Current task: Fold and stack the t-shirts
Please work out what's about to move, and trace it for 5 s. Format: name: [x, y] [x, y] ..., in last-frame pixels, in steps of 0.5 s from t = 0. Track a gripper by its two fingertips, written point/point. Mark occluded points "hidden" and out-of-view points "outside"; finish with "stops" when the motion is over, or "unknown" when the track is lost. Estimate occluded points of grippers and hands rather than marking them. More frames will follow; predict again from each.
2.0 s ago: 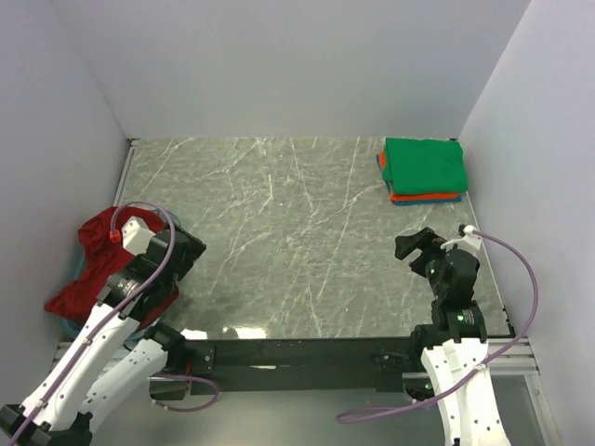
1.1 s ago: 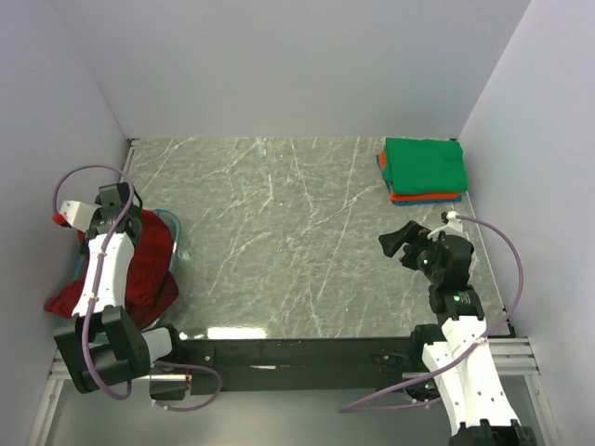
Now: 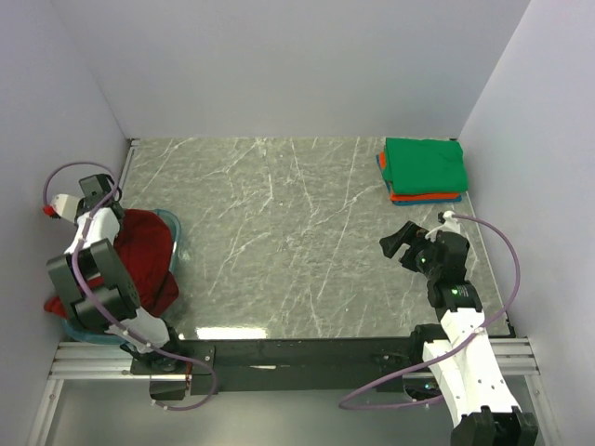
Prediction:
red t-shirt: [117, 261] [159, 215] [207, 163] [264, 157] [301, 231] [297, 250] [297, 250] [297, 250] [296, 245] [289, 203] [275, 197]
robot's left gripper: [110, 230]/[110, 230] [106, 184]/[106, 184] [151, 91]/[151, 91] [253, 79]/[253, 79] [270, 182]/[270, 182] [251, 225]/[251, 225] [244, 227]/[244, 227] [243, 226]/[243, 226] [240, 226]/[240, 226] [219, 157]/[220, 157] [156, 150]/[156, 150]
robot's right gripper: [381, 240]/[404, 251] [380, 239]/[403, 250] [381, 238]/[404, 247] [382, 237]/[405, 246] [377, 239]/[400, 247] [344, 253]/[368, 256] [316, 227]/[340, 232] [316, 228]/[332, 232] [325, 222]/[325, 222] [366, 149]/[366, 149] [444, 175]/[444, 175]

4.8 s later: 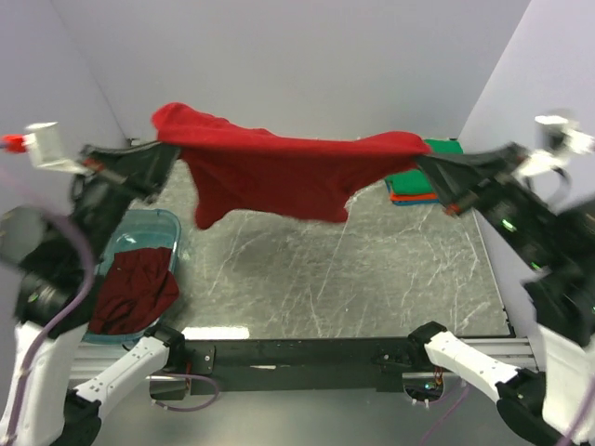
red t-shirt: [279, 169] [270, 241] [270, 242] [271, 242] [271, 242] [271, 242] [274, 241] [275, 228] [281, 227] [281, 227] [286, 224]
robot's left gripper: [179, 135]/[180, 135] [155, 150]/[155, 150] [229, 156]/[252, 145] [247, 193]/[274, 185] [235, 259]/[261, 249] [229, 274]/[255, 260] [231, 242]/[256, 228] [269, 185]/[293, 176] [243, 191]/[270, 179] [225, 253]/[252, 239] [236, 261]/[262, 248]
robot's right gripper: [410, 148]/[410, 148] [447, 171]/[447, 171] [371, 158]/[380, 161] [347, 185]/[370, 190] [289, 196]/[310, 196] [284, 212]/[305, 212] [301, 238]/[322, 239] [285, 282]/[309, 279] [316, 251]/[344, 254] [329, 258]/[355, 264] [338, 241]/[361, 252]

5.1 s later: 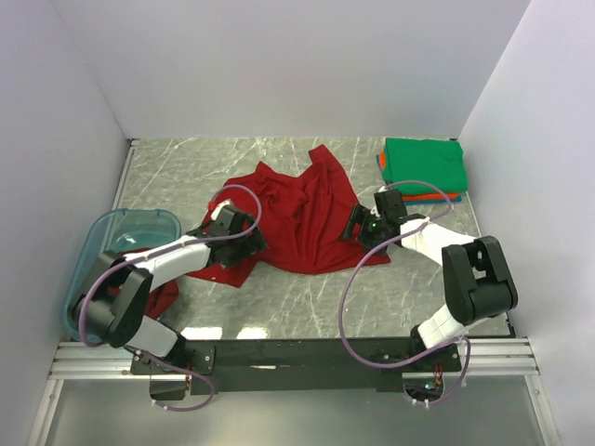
red t-shirt: [286, 223] [299, 224] stops
robot's left gripper: [241, 260]/[267, 247] [268, 263]/[295, 254] [227, 272]/[252, 253] [216, 295]/[237, 274] [218, 290]/[231, 277] [224, 279]/[227, 276] [222, 279]/[222, 279] [219, 275]/[219, 275] [216, 272]/[216, 272] stops
robot's right gripper: [340, 240]/[363, 251] [355, 235]/[377, 248] [386, 204]/[411, 220] [386, 223]/[412, 239] [384, 226]/[410, 241] [385, 227]/[410, 242] [384, 227]/[410, 242] [395, 236]/[420, 254] [396, 256]/[411, 268] [394, 251]/[405, 261] [393, 251]/[405, 261]

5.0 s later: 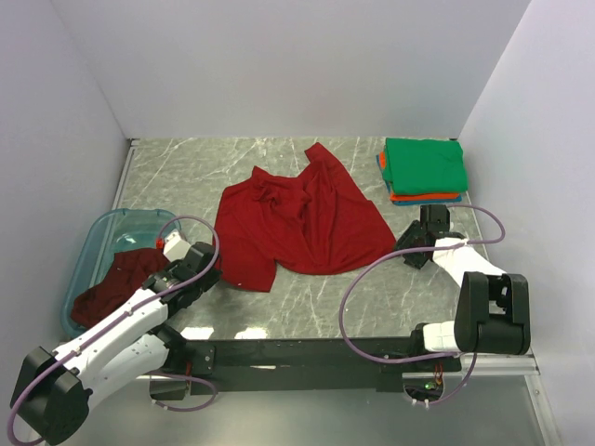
red t-shirt: [299, 224] [299, 224] [298, 223] [298, 208] [252, 238] [272, 292] [298, 274] [301, 272] [302, 271] [302, 273] [303, 278]
robot's left gripper: [215, 271]/[215, 271] [214, 271]/[214, 271] [210, 264]/[210, 264] [174, 187]/[174, 187] [9, 151]/[9, 151] outside [202, 107]/[202, 107] [231, 172]/[231, 172] [231, 161]/[231, 161] [218, 180]/[218, 180] [219, 206]/[219, 206]
robot's right gripper: [393, 251]/[405, 261] [393, 249]/[402, 257] [400, 244]/[400, 244] [435, 183]/[435, 183] [520, 193]/[520, 193] [565, 215]/[565, 215] [443, 171]/[443, 171] [402, 190]/[402, 190] [403, 183]/[403, 183] [407, 185]/[407, 185] [413, 183]/[413, 183]

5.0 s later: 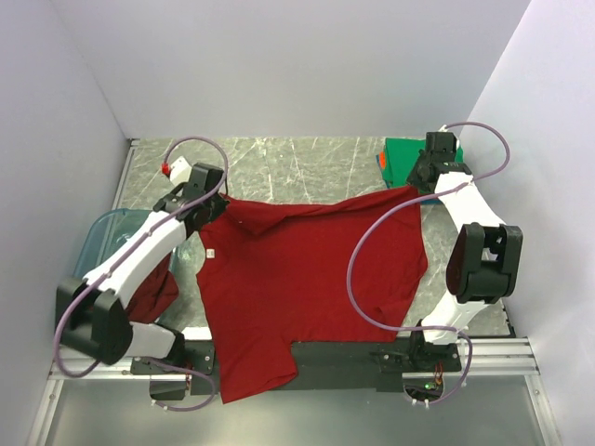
robot's left gripper: [219, 206]/[219, 206] [222, 238]/[222, 238] [226, 256]/[226, 256] [225, 263]/[225, 263] [224, 265]/[224, 265] [228, 261]/[228, 261] [225, 225]/[225, 225] [226, 219]/[226, 219] [228, 222]/[228, 222] [226, 227]/[226, 227] [225, 229]/[225, 229]
robot's right gripper: [413, 183]/[413, 183] [413, 185]/[413, 185] [416, 187]/[416, 187] [419, 212]/[419, 212] [422, 228]/[434, 234] [363, 217]/[389, 222] [284, 268]/[305, 257] [255, 266]/[277, 257] [248, 262]/[266, 257] [255, 254]/[258, 253] [259, 255]/[259, 255]

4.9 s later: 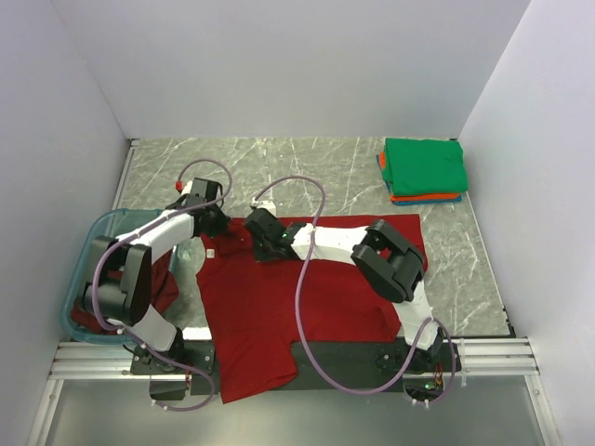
red t-shirt: [301, 288] [301, 288] [301, 288] [301, 289] [301, 289] [301, 289] [301, 289] [296, 280] [289, 266] stops
robot's left gripper: [226, 228]/[226, 228] [222, 244]/[222, 244] [223, 267]/[223, 267] [217, 277]/[217, 277] [213, 294]/[223, 286] [211, 278]/[236, 257] [226, 248]/[251, 231] [221, 230]/[244, 213] [215, 214]/[237, 197] [212, 215]/[235, 197] [225, 276]/[251, 261]
robot's right gripper: [258, 255]/[258, 255] [263, 260]/[263, 260] [276, 273]/[276, 273] [280, 283]/[280, 283] [281, 295]/[293, 290] [293, 262]/[319, 257] [355, 232]/[380, 239] [355, 221]/[379, 228] [349, 210]/[373, 216] [347, 205]/[374, 209] [313, 292]/[340, 285]

